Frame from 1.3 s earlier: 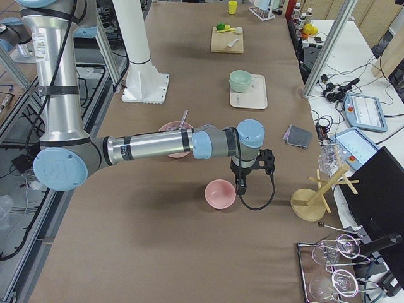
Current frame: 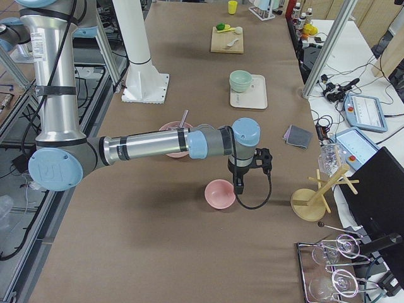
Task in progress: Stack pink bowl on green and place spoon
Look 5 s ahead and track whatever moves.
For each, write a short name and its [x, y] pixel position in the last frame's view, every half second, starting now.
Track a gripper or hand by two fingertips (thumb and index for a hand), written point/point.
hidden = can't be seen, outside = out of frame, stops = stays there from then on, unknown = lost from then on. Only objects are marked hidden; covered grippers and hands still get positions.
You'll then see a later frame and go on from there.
small pink bowl: [220, 194] [220, 194] [220, 194] [220, 194] [220, 194] [220, 194] [220, 194] [220, 194] [226, 183] [238, 158] [240, 114]
right gripper: [238, 194]/[239, 191] [238, 191]/[239, 188] [238, 188]/[239, 184] [237, 185]/[239, 181] [235, 193]/[235, 189] [233, 203]/[232, 198] [231, 209]/[229, 203] [228, 210]/[227, 205] [232, 198]/[230, 194] [240, 171]/[240, 167] [238, 124]/[239, 121]
left gripper: outside outside outside outside outside outside [223, 10]/[224, 8] [223, 10]/[224, 8] [225, 11]/[225, 9] [228, 14]/[228, 12] [232, 25]/[233, 23]
human hand: outside outside outside [379, 145]/[374, 141] [379, 145]/[375, 141] [380, 145]/[376, 141] [381, 145]/[378, 142] [383, 146]/[380, 144] stops

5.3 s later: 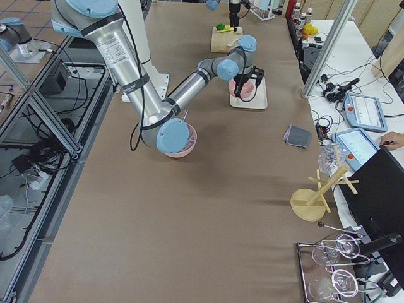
small pink bowl: [241, 88] [242, 80] [243, 72] [243, 68] [244, 68] [243, 69] [242, 70] [242, 72] [241, 74] stops
white spoon: [232, 43] hidden hidden hidden hidden hidden hidden hidden hidden [238, 62] hidden
right gripper: [237, 97]/[238, 93] [237, 88]/[238, 85] [236, 79]/[237, 76] [236, 75]/[238, 72] [236, 75]/[238, 73] [236, 75]/[238, 73] [236, 78]/[238, 75] [238, 91]/[240, 88] [241, 104]/[243, 101] [243, 116]/[245, 113] [243, 121]/[245, 117]
left gripper: [234, 31]/[235, 29] [233, 35]/[235, 33] [233, 39]/[234, 37] [233, 42]/[235, 40] [233, 43]/[235, 41] [234, 43]/[236, 42] [235, 44]/[236, 43] [237, 50]/[239, 49] [239, 56]/[241, 55] [241, 62]/[243, 61] [242, 67]/[243, 66]

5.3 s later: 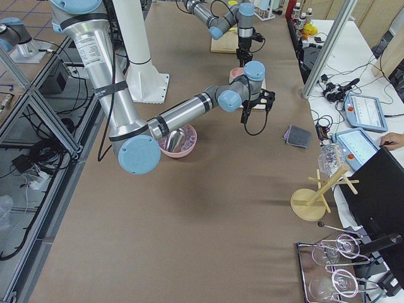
right gripper: [243, 123]/[245, 120] [244, 134]/[246, 131] [244, 146]/[246, 143] [246, 167]/[248, 163] [248, 187]/[250, 184] [248, 197]/[250, 194] [246, 199]/[248, 196] [244, 201]/[246, 198] [244, 200]/[246, 197] stops
left gripper: [242, 69]/[244, 68] [238, 51]/[239, 49] [234, 33]/[235, 31] outside outside outside outside outside outside outside outside

